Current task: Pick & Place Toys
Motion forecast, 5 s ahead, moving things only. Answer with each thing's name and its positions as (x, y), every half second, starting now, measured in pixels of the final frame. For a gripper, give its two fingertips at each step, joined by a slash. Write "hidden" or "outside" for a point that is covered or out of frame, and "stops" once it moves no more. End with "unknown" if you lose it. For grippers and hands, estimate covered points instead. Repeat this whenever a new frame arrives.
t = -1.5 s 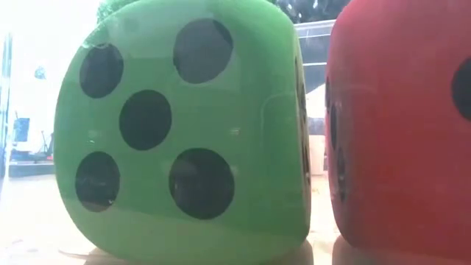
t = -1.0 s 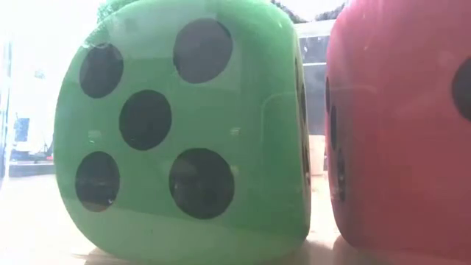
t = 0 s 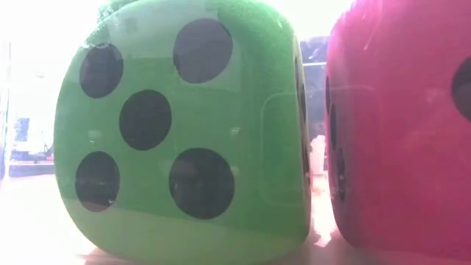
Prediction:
robot gripper: (280, 180)/(346, 180) (280, 163)/(346, 163) (280, 147)/(346, 147) (280, 151)/(346, 151) (280, 170)/(346, 170) (280, 173)/(346, 173) (280, 176)/(346, 176) (280, 176)/(346, 176) (280, 174)/(346, 174) (280, 173)/(346, 173) (283, 150)/(349, 150)

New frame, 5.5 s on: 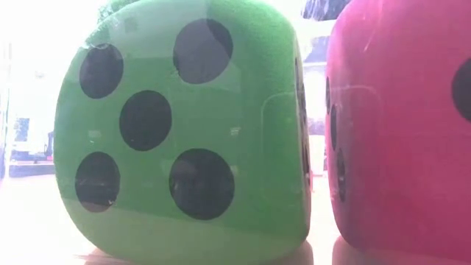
robot gripper: (287, 125)/(353, 125) (287, 121)/(353, 121) (286, 123)/(353, 123) (283, 129)/(350, 129) (283, 144)/(350, 144) (285, 165)/(332, 164) (287, 188)/(309, 184) (287, 184)/(305, 180) (286, 197)/(308, 194) (283, 185)/(305, 183) (279, 155)/(301, 155)

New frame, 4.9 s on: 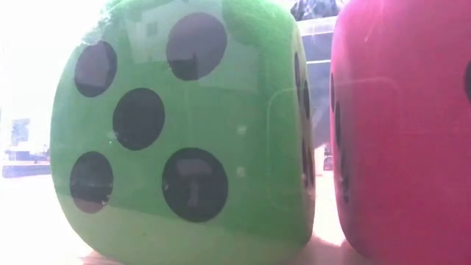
robot gripper: (280, 162)/(302, 162) (276, 129)/(298, 129) (276, 121)/(298, 121) (269, 147)/(291, 147) (269, 155)/(291, 155) (269, 158)/(291, 158) (269, 158)/(291, 158) (288, 147)/(312, 147) (321, 129)/(347, 129) (353, 110)/(383, 110) outside

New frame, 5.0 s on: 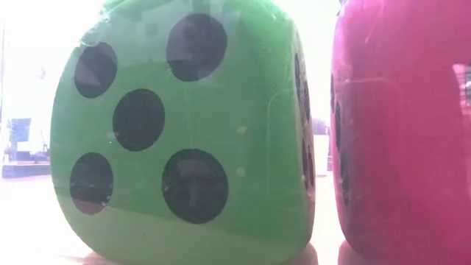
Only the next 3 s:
robot gripper: outside outside (110, 48)/(132, 33) (147, 96)/(173, 81) (177, 132)/(202, 118) (173, 132)/(199, 118) (169, 132)/(195, 118)

